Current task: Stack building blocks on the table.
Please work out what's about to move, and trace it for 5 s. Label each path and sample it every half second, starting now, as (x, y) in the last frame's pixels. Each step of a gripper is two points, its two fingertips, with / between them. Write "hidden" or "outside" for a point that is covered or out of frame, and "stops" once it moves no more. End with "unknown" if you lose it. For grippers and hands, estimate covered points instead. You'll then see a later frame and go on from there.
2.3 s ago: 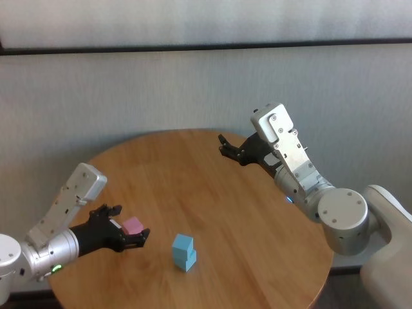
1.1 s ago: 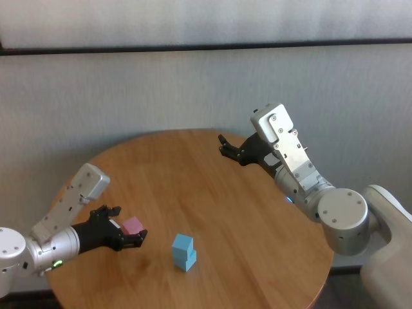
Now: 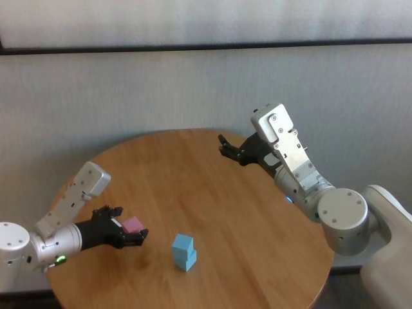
pink block: (133, 228) (133, 228) (133, 228) (132, 226) (130, 225) (121, 216) (117, 198) (148, 190) (165, 201) (176, 214) (185, 226)
robot's left gripper: (122, 207)/(147, 228) (122, 209)/(146, 229) (124, 210)/(145, 228) (128, 213)/(141, 224) (127, 213)/(137, 221) (116, 204)/(126, 212) (123, 186)/(133, 195) (151, 179)/(161, 189) (167, 189)/(177, 199) (179, 203)/(188, 213) (187, 215)/(196, 225)

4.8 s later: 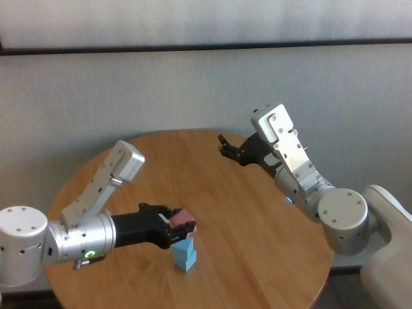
pink block: (183, 222) (186, 231) (184, 233) stops
robot's left gripper: (184, 211)/(194, 221) (188, 218)/(197, 229) (187, 221)/(196, 231) (187, 223)/(196, 233) (187, 224)/(196, 234) (185, 223)/(194, 233) (184, 222)/(193, 232) (185, 221)/(194, 232) (185, 220)/(195, 233) (182, 216)/(199, 237) (177, 212)/(198, 239)

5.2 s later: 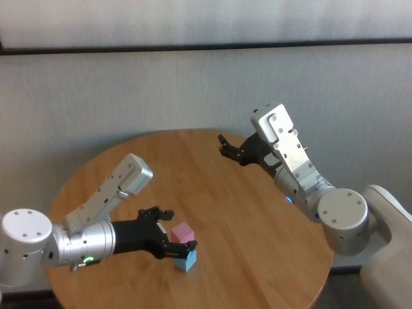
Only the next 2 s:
robot's left gripper: (174, 212)/(195, 241) (140, 170)/(167, 195) (94, 135)/(130, 153) (91, 141)/(128, 159) (89, 142)/(126, 160)

